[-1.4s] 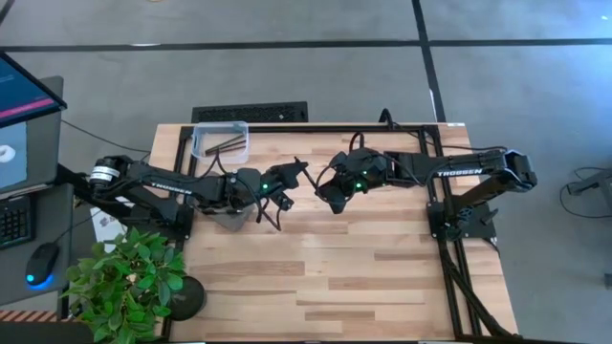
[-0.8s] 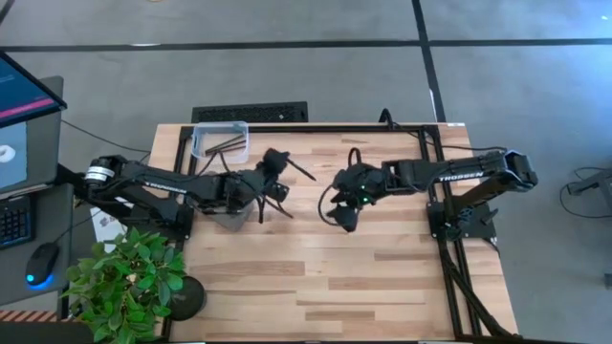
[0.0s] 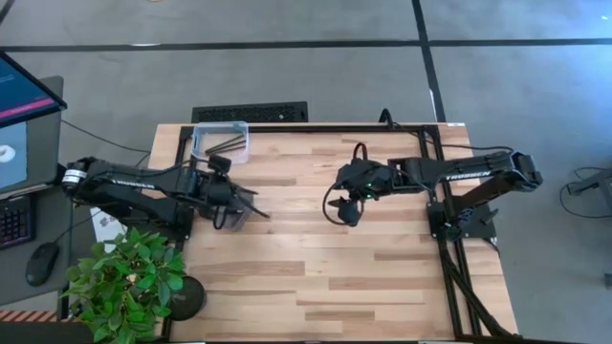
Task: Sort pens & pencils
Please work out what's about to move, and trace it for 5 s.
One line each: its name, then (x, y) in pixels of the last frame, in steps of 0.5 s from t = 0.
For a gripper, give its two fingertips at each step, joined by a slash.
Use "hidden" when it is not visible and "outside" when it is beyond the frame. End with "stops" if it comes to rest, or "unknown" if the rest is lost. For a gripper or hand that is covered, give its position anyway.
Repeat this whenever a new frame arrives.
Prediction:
black pen: (238, 186) hidden hidden hidden hidden hidden hidden hidden (228, 208) stops
robot's left gripper: (227, 182)/(227, 184) (216, 192)/(216, 194) (216, 204)/(215, 205) (217, 202)/(216, 204) (218, 202)/(217, 205) (222, 194)/(221, 199) (222, 141)/(225, 147) (208, 136)/(212, 141) (201, 143)/(206, 146) (214, 150)/(219, 153) (215, 151)/(220, 154)
robot's right gripper: (330, 205)/(334, 189) (330, 206)/(334, 190) (330, 212)/(334, 196) (330, 213)/(334, 197) (330, 213)/(334, 197) (330, 203)/(335, 187) (349, 167)/(352, 147) (384, 151)/(389, 134) (398, 165)/(403, 150) (390, 172)/(395, 158) (387, 173)/(392, 160)

